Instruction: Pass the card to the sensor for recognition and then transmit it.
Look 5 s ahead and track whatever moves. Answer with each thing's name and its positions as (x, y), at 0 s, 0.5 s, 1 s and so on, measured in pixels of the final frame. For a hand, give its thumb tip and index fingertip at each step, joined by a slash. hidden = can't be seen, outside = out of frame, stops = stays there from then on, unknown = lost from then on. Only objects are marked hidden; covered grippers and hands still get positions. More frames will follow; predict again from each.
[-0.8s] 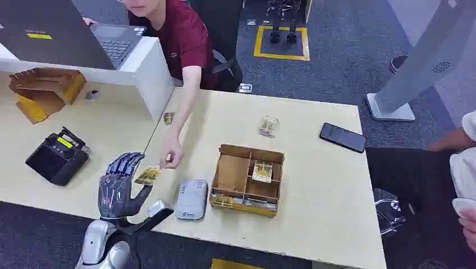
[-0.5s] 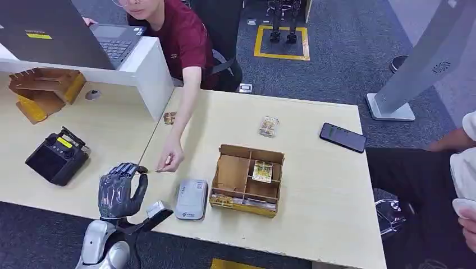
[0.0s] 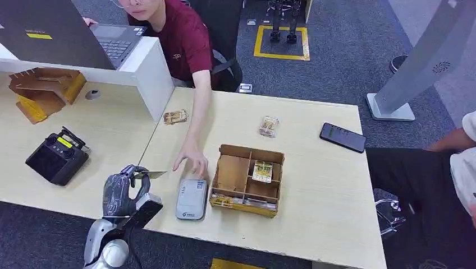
gold patterned card: (150, 175) (156, 182) (165, 189) (173, 192) (173, 190) (170, 189) (169, 192) (173, 186) (141, 145) (135, 130) (157, 119)
white handheld controller: hidden hidden hidden (457, 197) (443, 203) (431, 209) (429, 212) hidden (460, 184) (444, 182) hidden
robot hand: (145, 175)/(147, 170) (151, 183)/(150, 176) (159, 191)/(156, 181) (168, 194)/(165, 184) (170, 191)/(166, 182) (169, 189)/(169, 182) (169, 189)/(174, 184) (167, 186)/(166, 178) (136, 147)/(128, 142) (131, 133)/(124, 127) (144, 132)/(117, 114)
right hand in image of person in maroon shirt: (174, 169)/(196, 172) (175, 176)/(200, 182) (177, 177)/(205, 186) (181, 164)/(206, 173) (185, 148)/(199, 153) (183, 144)/(190, 142) (182, 143)/(187, 144) (182, 142)/(187, 143) (180, 138)/(185, 144) (153, 124)/(154, 129) (163, 116)/(165, 122)
hand of person in white shirt: (475, 200)/(469, 207) (475, 192)/(470, 197) (473, 188)/(460, 193) (462, 191)/(438, 199) (444, 194)/(424, 204) (430, 198)/(416, 209) (438, 198)/(425, 207) outside (465, 173)/(440, 184) (443, 173)/(423, 182) (458, 170)/(448, 177)

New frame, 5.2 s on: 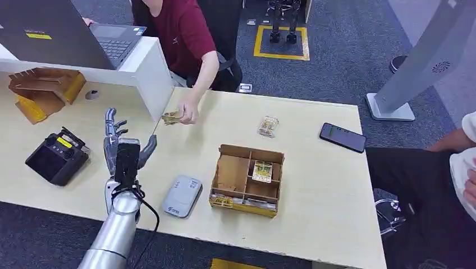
gold patterned card: (222, 201) (222, 201) (222, 201) (222, 201) (222, 201) (222, 201) (222, 201) (222, 201) (221, 201) (219, 193) (204, 150)
white handheld controller: hidden hidden hidden hidden hidden (449, 171) (445, 173) (444, 174) (449, 174) (464, 164) hidden
robot hand: (154, 136)/(113, 109) (192, 178)/(175, 136) (198, 216)/(205, 187) (212, 232)/(219, 200) (223, 226)/(230, 192) (230, 220)/(237, 185) (226, 216)/(230, 181) (225, 215)/(227, 180) (221, 206)/(222, 193) (216, 194)/(220, 190) (200, 151)/(204, 146)
right hand in image of person in maroon shirt: (176, 115)/(181, 121) (181, 111)/(183, 114) (179, 112)/(182, 117) (179, 115)/(182, 120) (175, 111)/(177, 119) (172, 109)/(172, 118) stops
hand of person in white shirt: (475, 169)/(469, 174) outside outside (472, 164)/(463, 168) (461, 166)/(448, 167) (452, 168)/(434, 166) (452, 170)/(431, 168) (453, 173)/(429, 172) (457, 172)/(434, 172) (471, 157)/(454, 161) (468, 147)/(459, 152)

